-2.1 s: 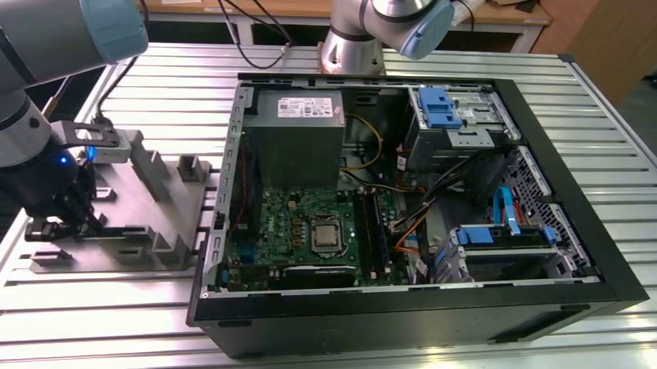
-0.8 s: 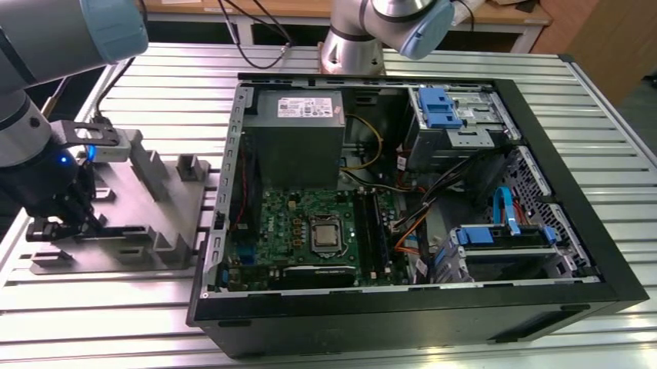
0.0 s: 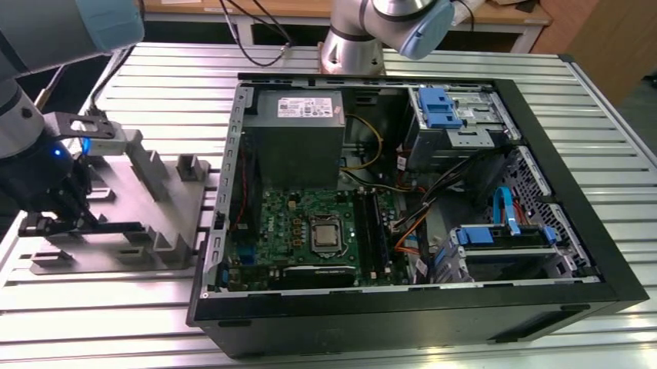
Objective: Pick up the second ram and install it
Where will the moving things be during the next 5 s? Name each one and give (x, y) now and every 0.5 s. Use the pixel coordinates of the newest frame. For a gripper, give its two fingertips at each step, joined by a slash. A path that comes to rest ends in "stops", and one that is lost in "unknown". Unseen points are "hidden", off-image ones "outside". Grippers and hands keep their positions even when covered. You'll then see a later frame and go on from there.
RAM stick: (91, 229) (85, 220) (78, 212) (70, 203) (61, 195) (52, 185) (41, 173) (30, 162) (19, 150) (13, 146) (13, 146)
gripper: (88, 227)/(88, 228) (80, 219)/(80, 220) (71, 210)/(71, 211) (62, 201)/(61, 202) (51, 191)/(51, 192) (40, 180)/(40, 181) (29, 169)/(28, 170) (15, 156)/(15, 157) (3, 143)/(2, 144) stops

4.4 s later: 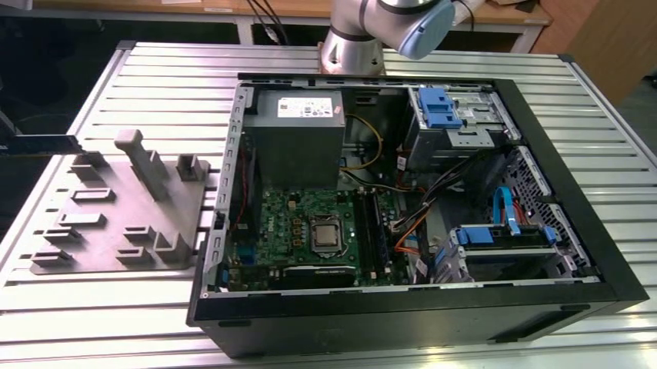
RAM stick: (13, 146) (13, 146) (21, 146) (39, 146) (63, 146) (87, 146) (110, 146) (133, 146) (156, 146) (178, 145) (200, 145)
gripper: outside outside (8, 140)/(7, 141) (30, 140)/(29, 141) (53, 140)/(53, 141) (77, 140)/(76, 141) (107, 140)/(106, 141) (130, 140)/(129, 141) (152, 140)/(152, 141) (175, 140)/(174, 141) (197, 140)/(197, 141)

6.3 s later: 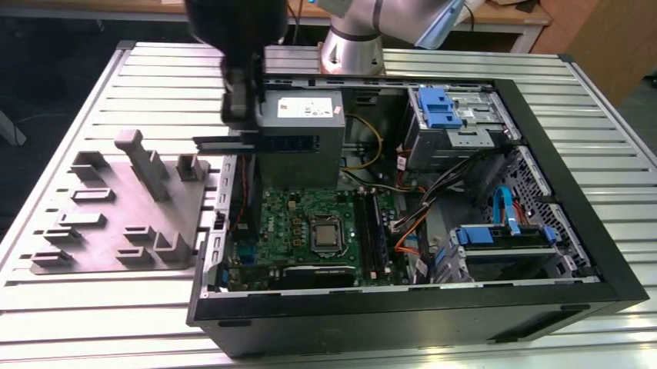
RAM stick: (256, 145) (277, 145) (299, 145) (316, 145) (329, 145) (332, 149) (335, 153) (338, 157) (337, 161) (337, 166) (336, 171)
gripper: (254, 140)/(253, 141) (275, 140)/(275, 141) (296, 140)/(296, 141) (317, 140)/(317, 141) (325, 140)/(325, 141) (326, 143)/(326, 144) (332, 147)/(333, 148) (335, 152)/(335, 153) (335, 158)/(335, 158) (334, 162)/(334, 163) (334, 167)/(334, 168)

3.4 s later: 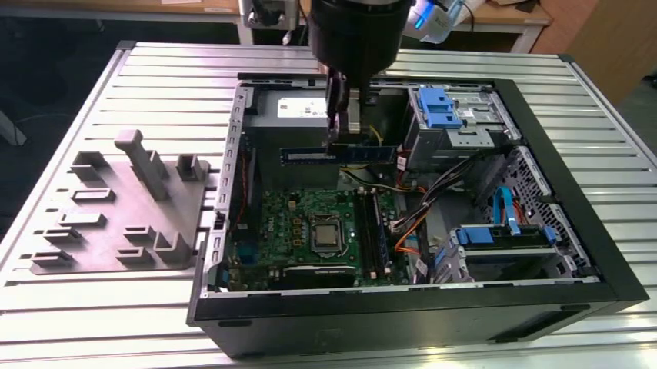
RAM stick: (338, 156) (337, 160) (337, 165) (336, 170) (336, 174) stops
gripper: (335, 151)/(335, 152) (335, 157)/(335, 157) (334, 161)/(334, 162) (334, 166)/(334, 167) (333, 171)/(333, 172) stops

